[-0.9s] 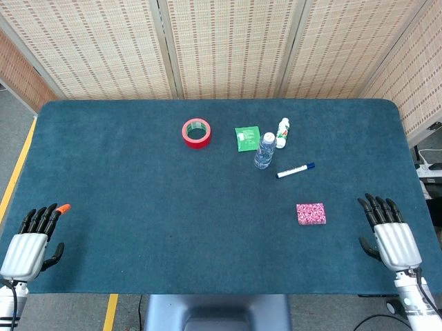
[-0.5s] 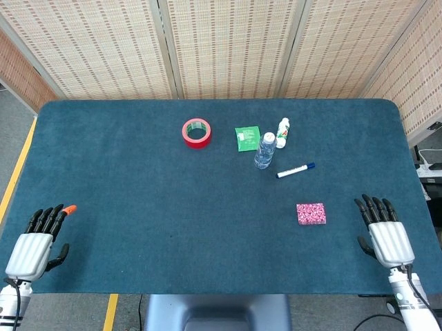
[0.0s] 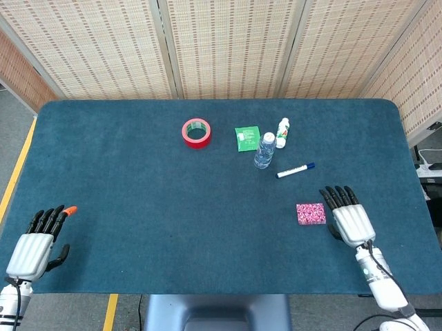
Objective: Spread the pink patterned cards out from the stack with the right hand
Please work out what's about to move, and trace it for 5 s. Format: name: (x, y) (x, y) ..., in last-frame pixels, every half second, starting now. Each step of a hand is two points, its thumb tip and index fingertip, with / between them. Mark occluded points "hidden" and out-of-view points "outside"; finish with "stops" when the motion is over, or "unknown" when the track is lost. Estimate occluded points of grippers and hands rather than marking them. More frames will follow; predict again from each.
pink patterned card packet: (311, 213) (311, 213) (311, 213) (311, 213) (311, 213) (311, 213) (311, 213) (311, 214) (311, 213) (311, 212) (295, 216)
right robot hand: (330, 226)/(320, 191) (319, 227)/(308, 197) (316, 226)/(307, 199) (314, 226)/(307, 200) (313, 225)/(306, 201) (312, 225)/(305, 201) (311, 225)/(304, 202) (310, 225)/(304, 202) (310, 224)/(305, 201) (311, 223)/(305, 199) (297, 227)/(288, 204)

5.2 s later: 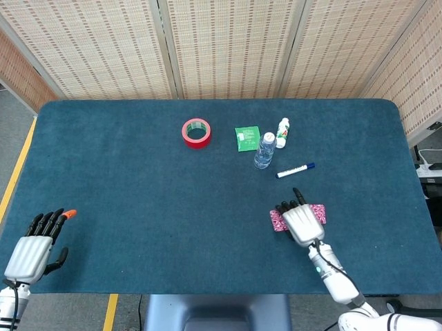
pink patterned card packet: (284, 219) (268, 227) stops
pink patterned card packet: (311, 214) (311, 214) (311, 214) (311, 214) (311, 214) (311, 215) (311, 215) (310, 214) (305, 211) (282, 201) (266, 200)
right robot hand: (287, 230)/(276, 207) (272, 237)/(258, 213) (288, 233)/(273, 203) (312, 226)/(299, 195) (312, 226)/(302, 198) (311, 226)/(304, 202) (311, 226)/(304, 202) (310, 225)/(303, 201) (306, 222)/(298, 197) (285, 213)/(274, 189) (269, 210)/(256, 184)

